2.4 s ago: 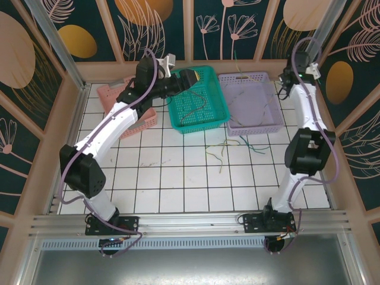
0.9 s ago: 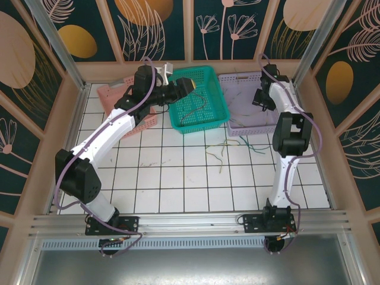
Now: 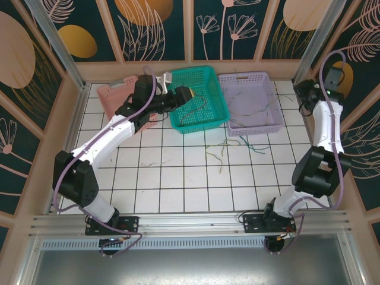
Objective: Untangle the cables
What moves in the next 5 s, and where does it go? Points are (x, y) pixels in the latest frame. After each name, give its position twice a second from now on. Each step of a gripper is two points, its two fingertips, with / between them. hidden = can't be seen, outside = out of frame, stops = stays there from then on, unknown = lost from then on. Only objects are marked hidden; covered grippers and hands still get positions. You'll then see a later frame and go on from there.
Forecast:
robot's left gripper: (185, 99)/(192, 94) (185, 104)/(192, 99) (184, 104)/(192, 99) (185, 104)/(192, 99) (184, 104)/(191, 99) (184, 105)/(190, 100) (182, 105)/(189, 100) (182, 106)/(188, 101) (181, 105)/(188, 100) (180, 111)/(187, 106) (178, 133)/(184, 128)
robot's right gripper: (299, 89)/(305, 99) (293, 101)/(294, 112) (293, 93)/(293, 99) (289, 90)/(289, 90) (281, 82)/(281, 82) (273, 83)/(273, 83) (264, 86)/(264, 86) (259, 97)/(259, 97) (258, 90)/(266, 95) (262, 83)/(269, 89) (216, 149)/(225, 153)

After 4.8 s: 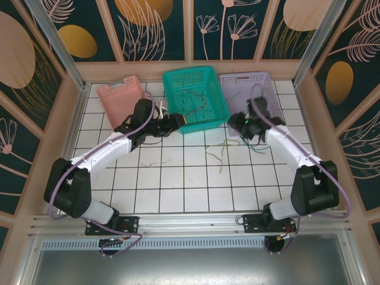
yellow-green cable: (220, 151) (220, 151) (220, 151) (217, 143) (210, 132) (202, 121) (199, 116) (195, 103) (192, 92) (191, 94) (190, 97)
robot's left gripper: (179, 126)/(185, 122) (177, 132)/(183, 128) (176, 131)/(182, 126) (176, 131)/(182, 126) (185, 106)/(190, 99) (185, 114)/(192, 110) (183, 115)/(190, 114) (187, 105)/(187, 104) (182, 89)/(182, 88) (179, 89)/(179, 89) (181, 99)/(181, 98)
robot's right gripper: (231, 123)/(238, 128) (212, 159)/(222, 161) (217, 164)/(227, 164) (218, 163)/(219, 163) (207, 138)/(208, 138) (201, 136)/(201, 136) (199, 135)/(200, 135) (195, 136)/(195, 136) (192, 125)/(195, 124) (211, 91)/(213, 98) (198, 91)/(194, 100)

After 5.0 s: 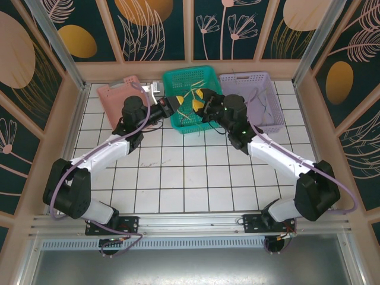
yellow-green cable: (190, 97) (189, 97) (188, 104) (189, 108) (189, 111) (190, 111) (192, 112) (196, 111) (201, 102) (205, 90) (207, 77)
robot's left gripper: (181, 98)/(181, 98) (180, 99)/(180, 99) (180, 102)/(181, 102) (181, 108)/(182, 109) (183, 111)/(183, 112) (184, 112)/(185, 113) (186, 114)/(187, 114) (184, 125)/(185, 125) (183, 122)/(188, 125) (180, 82)/(195, 79) (193, 72)/(196, 64)
robot's right gripper: (198, 92)/(195, 100) (201, 92)/(198, 100) (208, 74)/(212, 82) (196, 105)/(198, 114) (198, 98)/(199, 107) (199, 101)/(201, 110) (200, 105)/(200, 110) (205, 102)/(205, 103) (209, 88)/(208, 88) (215, 78)/(215, 78) (216, 62)/(216, 62)

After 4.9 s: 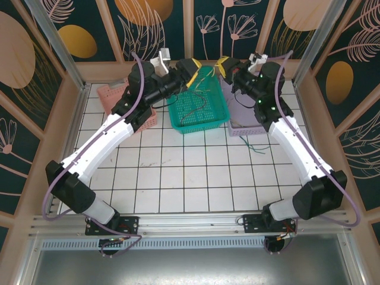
yellow-green cable: (206, 78) (211, 76) (205, 85) (203, 82) (198, 68) (187, 57) (191, 56) (202, 63) (215, 73) (232, 91) (248, 108)
robot's left gripper: (195, 71)/(198, 63) (193, 83)/(191, 65) (198, 88)/(193, 69) (196, 91)/(195, 81) (195, 88)/(195, 87) (190, 84)/(190, 84) (189, 79)/(190, 79) (200, 91)/(200, 91) (201, 100)/(205, 91) (193, 103)/(199, 94) (187, 102)/(194, 94)
robot's right gripper: (219, 61)/(219, 62) (213, 72)/(213, 72) (199, 97)/(199, 97) (196, 101)/(196, 101) (196, 107)/(196, 107) (194, 110)/(195, 110) (213, 68)/(217, 72) (200, 67)/(203, 71) (216, 69)/(216, 69) (261, 76)/(261, 76) (251, 102)/(256, 106)

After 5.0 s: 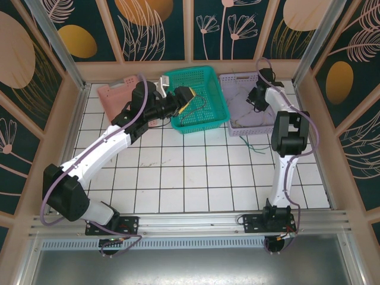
dark green cable: (254, 147) (254, 147) (254, 147) (254, 147) (252, 148) (240, 134) (226, 117) (218, 110) (216, 109) (213, 101) (208, 93)
robot's left gripper: (187, 102)/(194, 94) (186, 105)/(193, 97) (189, 111)/(196, 105) (189, 111)/(195, 104) (189, 110)/(195, 104) (190, 113)/(196, 107) (196, 119)/(202, 113) (194, 113)/(199, 108) (197, 111)/(197, 111) (201, 114)/(201, 114) (206, 115)/(206, 115)
robot's right gripper: (251, 102)/(256, 106) (269, 105)/(272, 110) (261, 152)/(263, 159) (260, 152)/(260, 158) (259, 156)/(259, 156) (256, 138)/(256, 138) (236, 110)/(236, 111) (226, 111)/(226, 111) (225, 111)/(225, 112) (225, 97)/(225, 97) (217, 85)/(217, 85)

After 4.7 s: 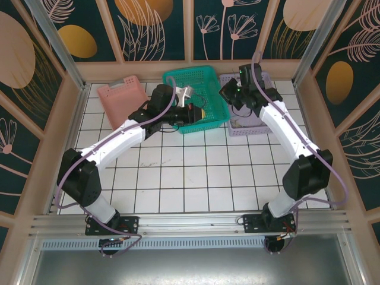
dark green cable: (212, 96) (205, 90) (203, 94) (202, 98) (201, 101) (201, 102) (202, 97) (199, 104) (188, 110) (164, 102) (138, 108)
robot's left gripper: (203, 115)/(204, 115) (208, 115)/(208, 115) (209, 117)/(209, 117) (201, 98)/(202, 98) (201, 98)/(201, 97) (200, 99)/(202, 97) (196, 93)/(201, 85) (194, 99)/(194, 99) (190, 106)/(190, 106) (161, 83)/(161, 82) (123, 80)/(123, 79)
robot's right gripper: (222, 93)/(222, 93) (214, 84)/(214, 84) (220, 66)/(226, 72) (213, 96)/(216, 107) (205, 97)/(205, 101) (205, 100)/(205, 100) (209, 100)/(209, 100) (212, 107)/(212, 107) (215, 116)/(214, 116) (217, 106)/(217, 118) (227, 86)/(232, 96)

